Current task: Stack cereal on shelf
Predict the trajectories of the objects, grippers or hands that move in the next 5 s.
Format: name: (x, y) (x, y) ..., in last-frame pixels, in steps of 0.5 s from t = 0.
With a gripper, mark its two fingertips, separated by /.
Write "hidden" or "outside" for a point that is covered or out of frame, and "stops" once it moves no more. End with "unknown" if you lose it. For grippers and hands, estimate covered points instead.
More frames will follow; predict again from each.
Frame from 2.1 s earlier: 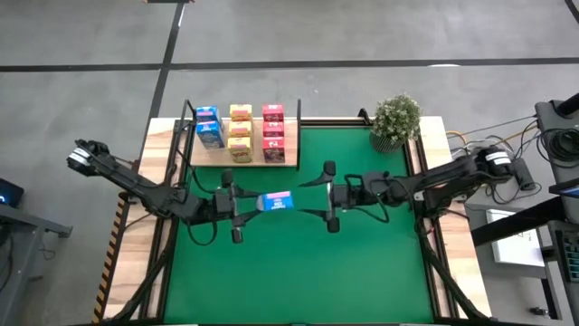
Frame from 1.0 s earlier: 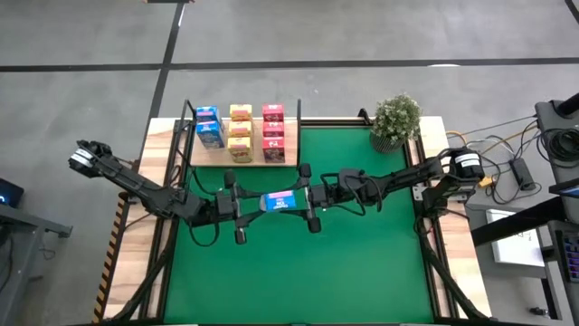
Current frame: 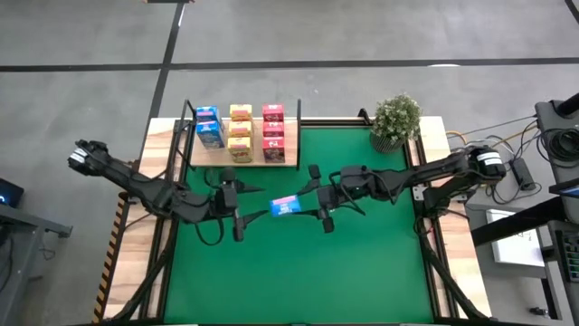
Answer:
blue cereal box: (285, 206) (283, 198) (283, 198) (283, 198) (283, 198) (270, 194) (248, 187) (230, 178) (214, 168) (204, 157) (206, 145)
robot's left gripper: (265, 189)/(269, 209) (269, 191)/(273, 211) (274, 184)/(279, 204) (284, 187)/(288, 207) (284, 189)/(287, 204) (284, 190)/(287, 202) (255, 182)/(257, 193) (231, 170)/(235, 181) (212, 160)/(218, 170) (199, 153)/(206, 160) (204, 142)/(211, 150)
robot's right gripper: (292, 211)/(289, 198) (295, 203)/(293, 191) (294, 203)/(293, 190) (294, 203)/(293, 190) (294, 203)/(293, 191) (294, 204)/(292, 189) (303, 204)/(301, 183) stops

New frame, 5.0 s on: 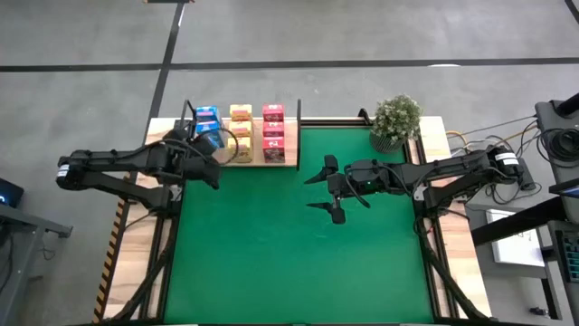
robot's left gripper: (204, 142)/(211, 150) (204, 145)/(211, 152) (207, 146)/(215, 153) (206, 145)/(216, 153) (206, 142)/(215, 150) (215, 141)/(220, 150) (215, 138)/(220, 147) (215, 133)/(220, 145) (216, 129)/(222, 142) (216, 124)/(221, 138) (218, 131)/(220, 144)
robot's right gripper: (306, 204)/(303, 185) (306, 204)/(304, 185) (306, 204)/(303, 185) (306, 204)/(303, 185) (306, 204)/(303, 185) (306, 204)/(303, 185) (306, 204)/(303, 185) (306, 204)/(303, 185) (306, 204)/(304, 185) (306, 202)/(304, 182) (307, 187)/(307, 168)

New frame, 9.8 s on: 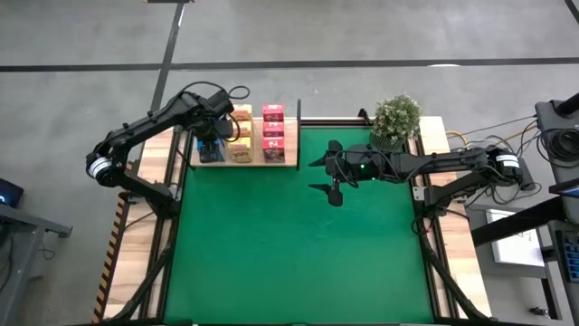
robot's left gripper: (212, 138)/(213, 150) (211, 133)/(213, 145) (213, 106)/(217, 117) (200, 93)/(201, 95) (202, 106)/(202, 106) (204, 108)/(204, 108) (205, 109)/(205, 109) (206, 110)/(206, 110) (208, 110)/(208, 110) (209, 110)/(209, 110) (216, 105)/(216, 105)

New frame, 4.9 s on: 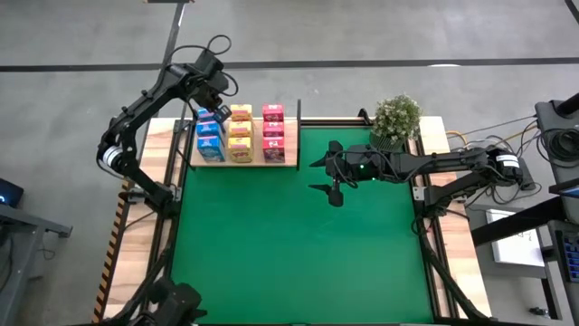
robot's left gripper: (216, 105)/(216, 105) (216, 109)/(216, 109) (216, 110)/(216, 110) (216, 113)/(216, 113) (215, 114)/(215, 114) (215, 115)/(215, 115) (215, 116)/(215, 116) (205, 107)/(205, 107) (194, 107)/(194, 107) (192, 109)/(192, 109) (194, 112)/(194, 112)

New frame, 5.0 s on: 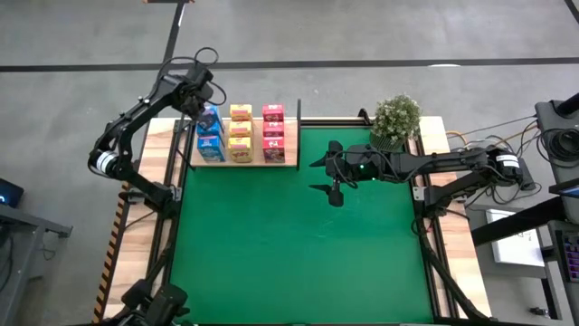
robot's left gripper: (194, 112)/(194, 112) (197, 111)/(197, 111) (195, 110)/(195, 110) (192, 116)/(192, 116) (195, 121)/(195, 121) (195, 124)/(195, 124) (197, 122)/(197, 122) (215, 118)/(215, 118) (242, 166)/(242, 166) (233, 183)/(233, 183) (228, 185)/(228, 185)
robot's right gripper: (308, 185)/(308, 167) (308, 185)/(308, 167) (308, 185)/(308, 167) (308, 185)/(308, 167) (308, 185)/(308, 167) (308, 185)/(308, 167) (308, 185)/(308, 167) (309, 186)/(308, 168) (316, 189)/(313, 171) (329, 194)/(327, 176) (351, 195)/(348, 177)

